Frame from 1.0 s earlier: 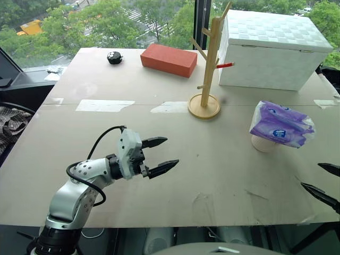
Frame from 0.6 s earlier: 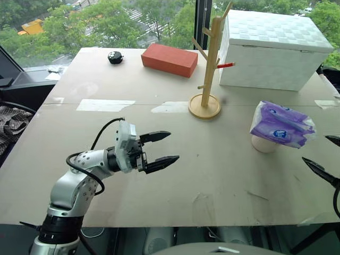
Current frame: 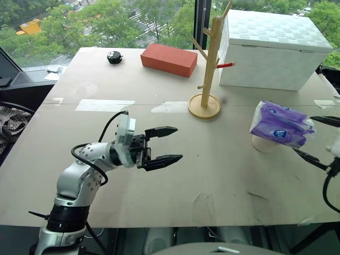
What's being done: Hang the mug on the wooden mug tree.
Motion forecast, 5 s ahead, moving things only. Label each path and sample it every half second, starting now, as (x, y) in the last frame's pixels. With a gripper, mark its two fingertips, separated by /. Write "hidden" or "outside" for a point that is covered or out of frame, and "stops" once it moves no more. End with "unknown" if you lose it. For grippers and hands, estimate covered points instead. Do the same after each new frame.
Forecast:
purple tissue pack: (282, 124) (283, 122) (325, 100) (314, 129) (311, 129) (311, 129) (311, 129) (310, 129) (306, 128) stops
pale pink mug: (272, 133) (272, 133) (272, 133) (272, 133) (272, 133) (271, 134) (270, 135) (263, 121) (236, 83) (219, 79) (213, 85)
left gripper: (178, 129)/(183, 156) (179, 133)/(186, 160) (180, 129)/(187, 156) (187, 123)/(195, 151) (185, 129)/(193, 156) (181, 128)/(191, 155) (177, 126)/(188, 153) (166, 123)/(180, 148) (142, 122)/(160, 142) (126, 122)/(148, 142) (132, 125)/(152, 144)
right gripper: (310, 117)/(292, 148) (294, 122)/(282, 138) (329, 115)/(325, 115) (312, 133)/(305, 138) (318, 126)/(295, 139) (304, 128)/(288, 138) (292, 132)/(284, 138) (276, 120)/(274, 124) (246, 75)/(244, 79) (226, 65)/(225, 70) (243, 80)/(239, 91)

